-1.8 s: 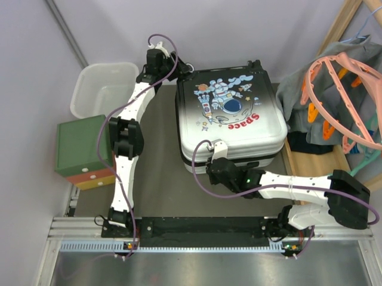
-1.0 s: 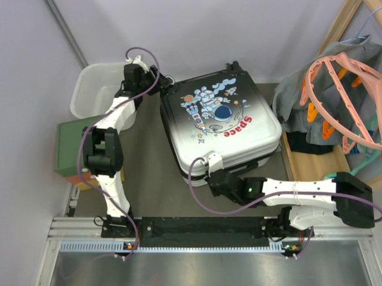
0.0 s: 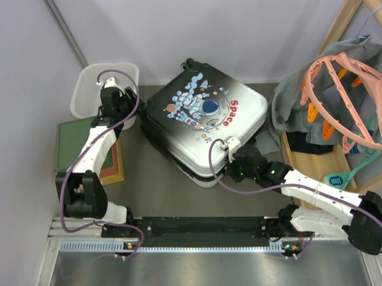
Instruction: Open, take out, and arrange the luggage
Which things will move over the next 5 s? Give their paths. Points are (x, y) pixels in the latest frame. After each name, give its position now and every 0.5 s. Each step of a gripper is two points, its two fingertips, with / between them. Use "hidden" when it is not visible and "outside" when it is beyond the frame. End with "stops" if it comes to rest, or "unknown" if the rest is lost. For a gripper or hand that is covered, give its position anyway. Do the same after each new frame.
black and white Space suitcase: (203, 123) (198, 115) (196, 113) (196, 113) (196, 113) (196, 113) (197, 114) (203, 114) (211, 114) stops
left gripper: (138, 117)/(143, 105) (142, 123)/(145, 110) (139, 130)/(142, 117) (139, 127)/(142, 113) (138, 124)/(142, 110) (139, 127)/(143, 113) (140, 135)/(146, 121) (151, 143)/(160, 131) (162, 145)/(170, 134) (163, 146)/(171, 135) (150, 123)/(161, 109)
right gripper: (226, 167)/(227, 164) (230, 153)/(232, 150) (230, 151)/(232, 148) (230, 151)/(232, 148) (230, 151)/(232, 148) (231, 153)/(233, 150) (227, 160)/(229, 157) (221, 162)/(223, 160) (190, 164)/(193, 161) (181, 165)/(183, 163) (181, 166)/(183, 163)

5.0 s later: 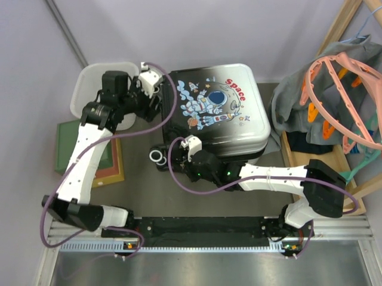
left gripper: (149, 120)/(160, 107) (154, 97)/(162, 87) (155, 92)/(161, 81) (156, 92)/(161, 81) (155, 93)/(160, 82) (156, 103)/(161, 91) (155, 96)/(162, 85) (155, 93)/(162, 82) (155, 93)/(162, 81) (154, 94)/(161, 82) (153, 95)/(159, 83)
right gripper: (181, 166)/(183, 163) (181, 166)/(183, 163) (181, 166)/(183, 163) (181, 166)/(183, 163) (183, 165)/(186, 163) (187, 165)/(189, 163) (190, 163)/(193, 160) (201, 162)/(203, 156) (227, 159)/(230, 147) (251, 144)/(255, 128) (255, 127)/(259, 114)

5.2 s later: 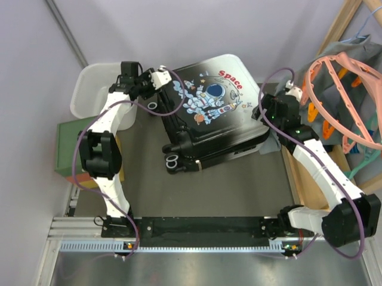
black and white Space suitcase: (212, 113) (205, 116) (201, 119) (204, 120) (204, 120) (204, 120) (204, 120) (200, 116) (197, 111) (197, 109) (196, 108)
left gripper: (150, 98)/(156, 86) (145, 116)/(151, 105) (142, 132)/(148, 120) (144, 135)/(150, 123) (145, 136)/(151, 124) (145, 136)/(151, 124) (146, 136)/(151, 124) (147, 138)/(152, 125) (148, 136)/(153, 124) (148, 134)/(153, 121) (145, 129)/(150, 117)
right gripper: (253, 119)/(258, 106) (242, 109)/(245, 93) (230, 110)/(231, 93) (224, 139)/(224, 123) (219, 157)/(220, 143) (218, 162)/(219, 148) (219, 159)/(220, 145) (224, 147)/(224, 133) (230, 137)/(229, 123) (235, 135)/(236, 121) (239, 135)/(242, 128)

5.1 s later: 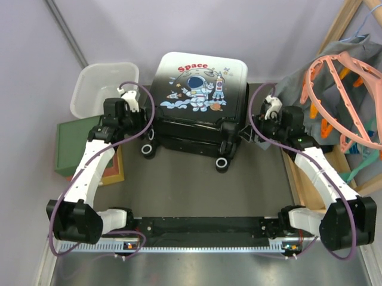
left gripper: (144, 127)/(149, 115) (140, 121)/(145, 108) (137, 117)/(143, 104) (137, 115)/(142, 102) (136, 114)/(141, 101) (136, 114)/(141, 101) (136, 114)/(141, 101) (134, 114)/(140, 101) (134, 117)/(139, 104) (137, 127)/(143, 115) (140, 134)/(148, 122)
right gripper: (239, 135)/(244, 130) (234, 139)/(238, 136) (231, 141)/(234, 138) (230, 141)/(233, 138) (229, 142)/(231, 139) (229, 143)/(230, 140) (228, 145)/(230, 142) (225, 149)/(226, 146) (223, 152)/(225, 149) (227, 155)/(228, 152) (230, 152)/(232, 149)

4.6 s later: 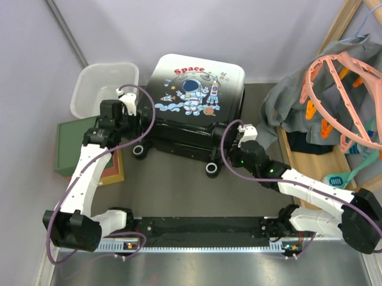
black and white Space suitcase: (192, 110) (190, 109) (183, 105) (182, 104) (182, 103) (182, 103) (182, 103) (182, 103) stops
left gripper: (138, 131)/(144, 119) (139, 136)/(147, 125) (132, 144)/(139, 132) (136, 137)/(149, 129) (157, 140)/(168, 130) (178, 144)/(187, 131) (205, 157)/(210, 142) (209, 156)/(213, 142) (212, 156)/(215, 142) (218, 153)/(219, 139) (225, 149)/(224, 135)
right gripper: (228, 155)/(230, 153) (230, 150)/(231, 147) (227, 143)/(228, 140) (226, 142)/(228, 139) (226, 142)/(228, 139) (226, 142)/(227, 139) (226, 142)/(227, 139) (226, 143)/(228, 140) (227, 143)/(228, 140) (229, 146)/(231, 143) (234, 147)/(236, 144)

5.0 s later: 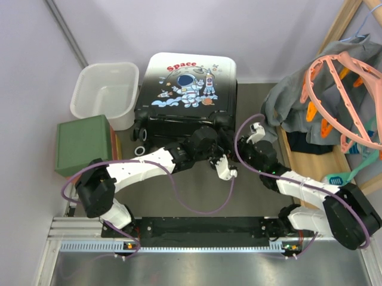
left gripper: (224, 149)/(224, 135) (229, 146)/(227, 132) (234, 144)/(231, 130) (219, 138)/(220, 125) (176, 130)/(184, 119) (143, 126)/(156, 121) (143, 129)/(155, 126) (147, 135)/(160, 131) (142, 136)/(155, 132) (138, 137)/(150, 133) (134, 137)/(146, 134)
right gripper: (234, 147)/(236, 144) (234, 148)/(236, 145) (234, 149)/(235, 146) (230, 153)/(231, 150) (226, 157)/(225, 154) stops

